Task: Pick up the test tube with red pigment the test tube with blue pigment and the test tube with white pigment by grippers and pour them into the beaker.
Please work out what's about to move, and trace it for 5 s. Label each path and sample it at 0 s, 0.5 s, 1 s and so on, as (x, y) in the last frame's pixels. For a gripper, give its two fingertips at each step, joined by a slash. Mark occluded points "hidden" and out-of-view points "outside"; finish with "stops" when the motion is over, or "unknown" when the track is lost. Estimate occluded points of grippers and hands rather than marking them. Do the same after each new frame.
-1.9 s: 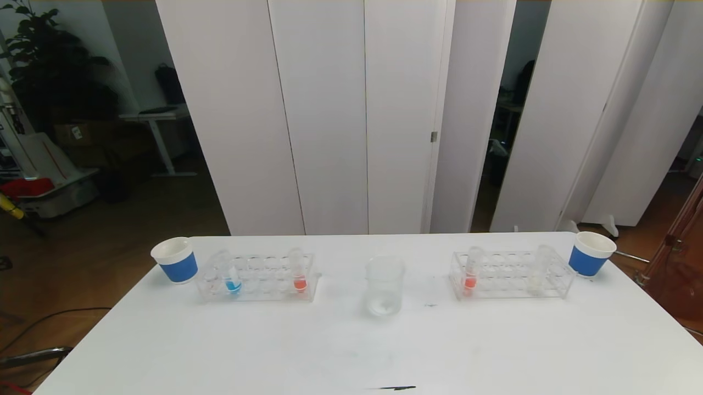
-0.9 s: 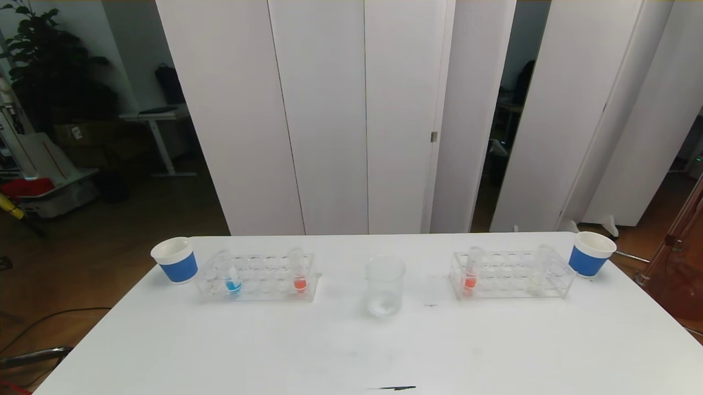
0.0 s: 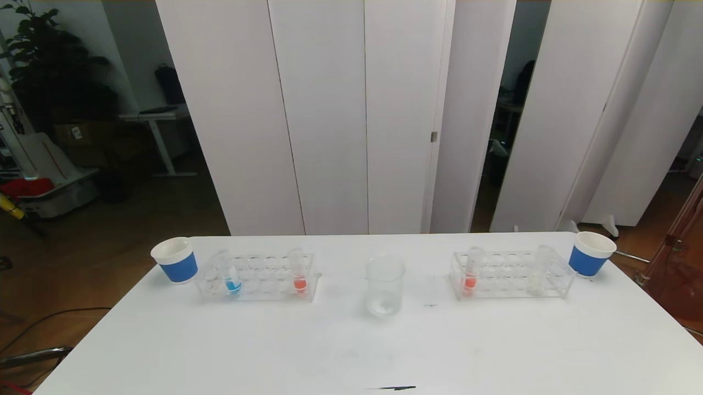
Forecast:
robot's right gripper: outside outside outside (688, 203)/outside (570, 206)/(644, 213) (506, 240)/(567, 245) (481, 270)/(535, 271) (462, 263)/(510, 262) (455, 257)/(501, 255) (457, 255)/(496, 254) (469, 255)/(483, 255)

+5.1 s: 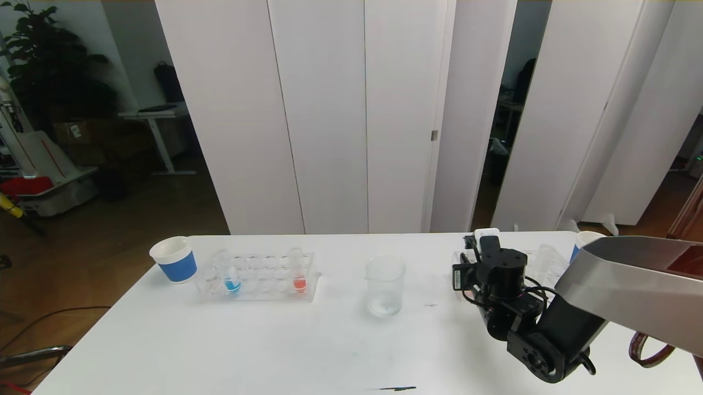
test tube with red pigment: (472, 272) (473, 266) (465, 229) (455, 189) (441, 163) (422, 170) (409, 188) (402, 201) (395, 213) (392, 210) (389, 203)
robot's right gripper: (469, 255)/(483, 255) (469, 252)/(484, 252) (472, 216)/(487, 217) (465, 158)/(481, 157) (430, 150)/(443, 147) (409, 164)/(418, 157) (398, 184)/(405, 172) (395, 200)/(400, 186) (385, 217)/(387, 202) (383, 211)/(384, 197) (379, 206)/(380, 194)

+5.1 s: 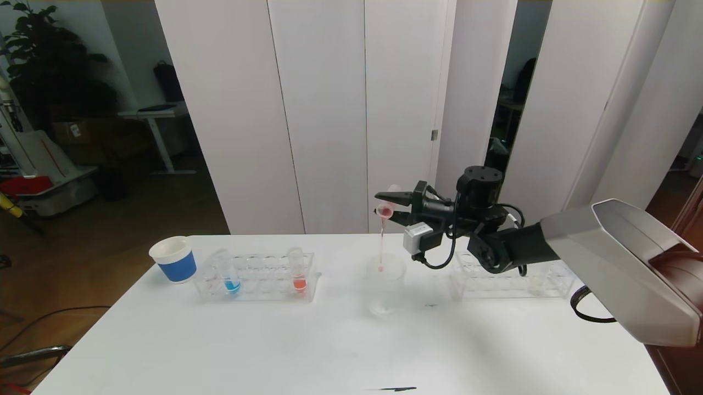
test tube with red pigment: (389, 202) (387, 199) (387, 199) (386, 198) (386, 192) (387, 175) (396, 156) (419, 153) (441, 163) (463, 159) (540, 126)
robot's right gripper: (379, 206)/(380, 193) (378, 203)/(379, 190) (378, 203)/(378, 191) (377, 204)/(377, 192) (374, 199)/(374, 187) (375, 186)/(376, 174) (383, 147)/(389, 133) (414, 135)/(428, 128) (440, 155)/(454, 155) (465, 141)/(480, 141) (539, 105)/(557, 107)

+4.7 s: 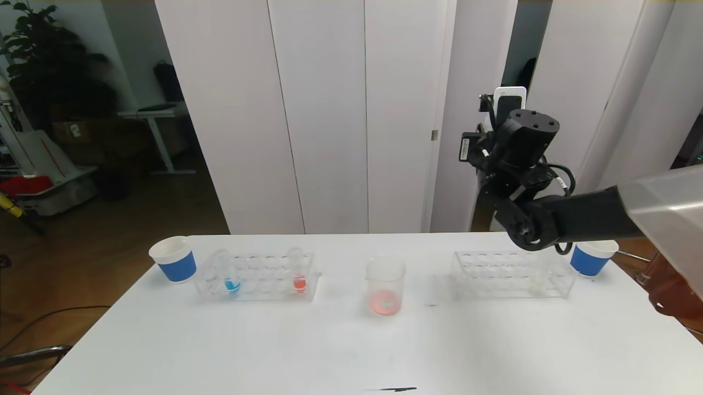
test tube with red pigment: (483, 147) (588, 112) (657, 128) (631, 177) (611, 212) (600, 226) (589, 240) (584, 246) stops
robot's right gripper: (489, 126)/(505, 126) (594, 89)/(615, 91) (664, 112)/(684, 118) (643, 165)/(661, 171) (619, 205)/(635, 211) (608, 227)/(624, 232) (591, 223)/(641, 241) (603, 201)/(658, 219) (655, 163)/outside outside outside

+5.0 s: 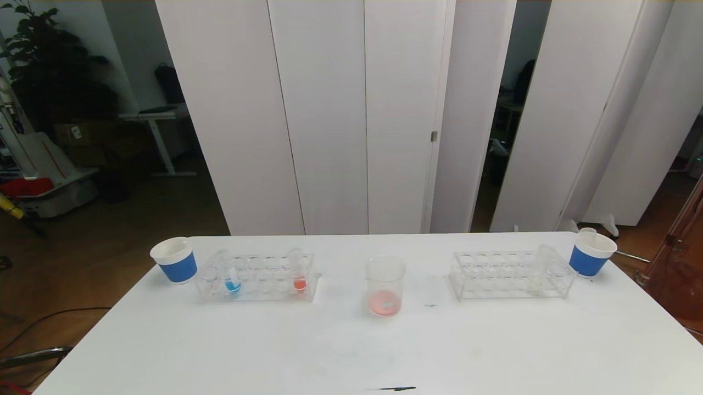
robot's left gripper: outside outside outside outside outside outside outside outside outside (43, 195)/(127, 188) (131, 230)/(196, 226)

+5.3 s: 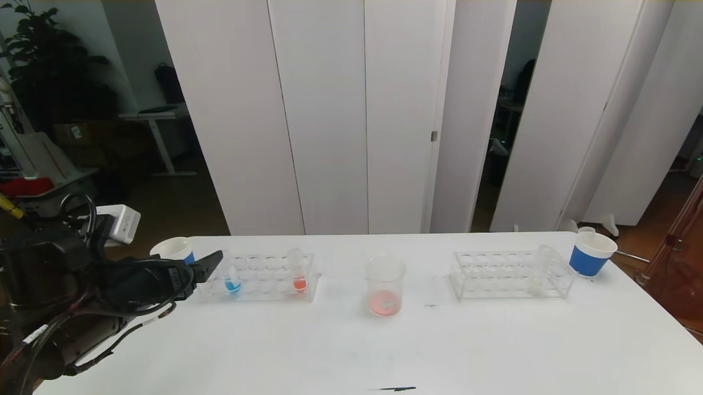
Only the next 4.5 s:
test tube with blue pigment: (228, 274) (228, 274) (228, 274) (228, 274) (228, 274) (227, 274) (225, 274) (224, 267) (222, 257) (219, 244)
robot's left gripper: (160, 255)/(218, 251) (184, 270)/(236, 264) (194, 267)/(243, 260) (199, 261)/(245, 253) (196, 263)/(242, 255) (201, 261)/(237, 255) (214, 259)/(228, 256) (216, 253)/(230, 251) (217, 241)/(232, 239) (211, 227)/(227, 226)

